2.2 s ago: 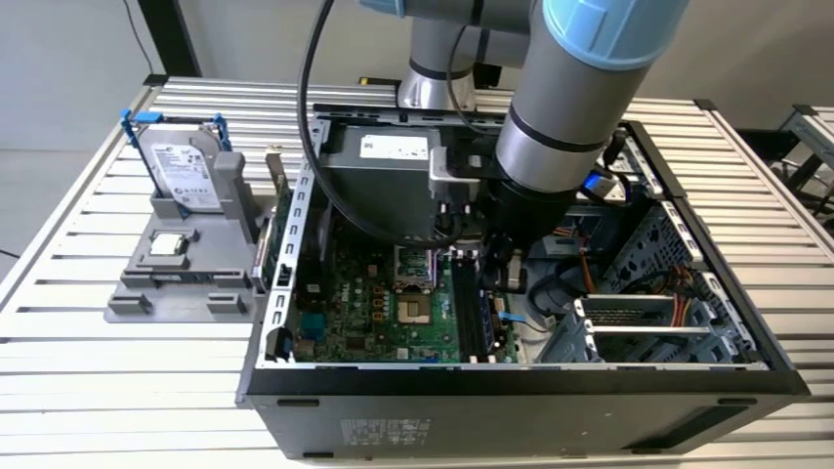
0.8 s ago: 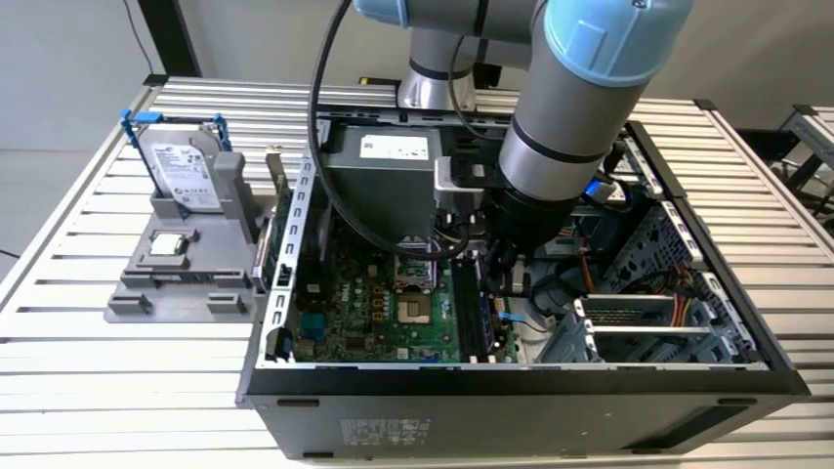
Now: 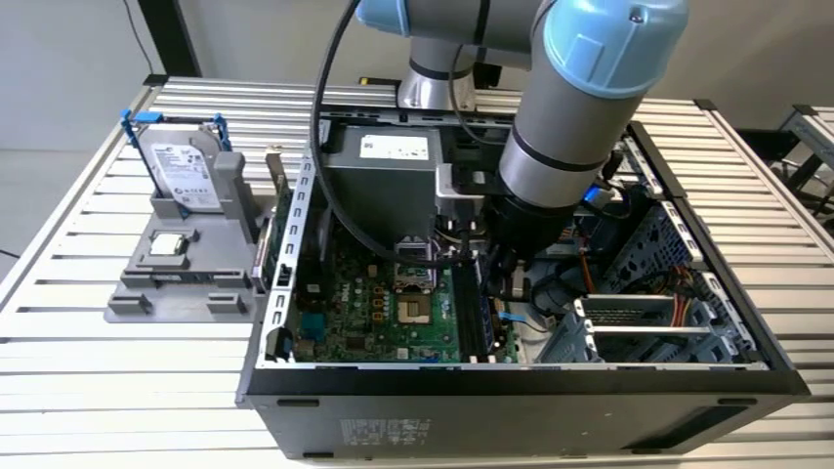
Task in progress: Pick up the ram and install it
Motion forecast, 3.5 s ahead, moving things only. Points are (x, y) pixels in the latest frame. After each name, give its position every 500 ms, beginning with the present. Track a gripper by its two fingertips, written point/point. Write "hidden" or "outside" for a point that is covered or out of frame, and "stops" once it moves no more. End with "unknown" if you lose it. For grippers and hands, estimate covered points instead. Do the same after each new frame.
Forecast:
gripper: (489, 290)/(489, 290) (491, 294)/(491, 294) (491, 297)/(491, 297) (494, 288)/(494, 288) (498, 277)/(498, 277) (503, 265)/(503, 265) (508, 252)/(508, 252) (510, 247)/(510, 247)

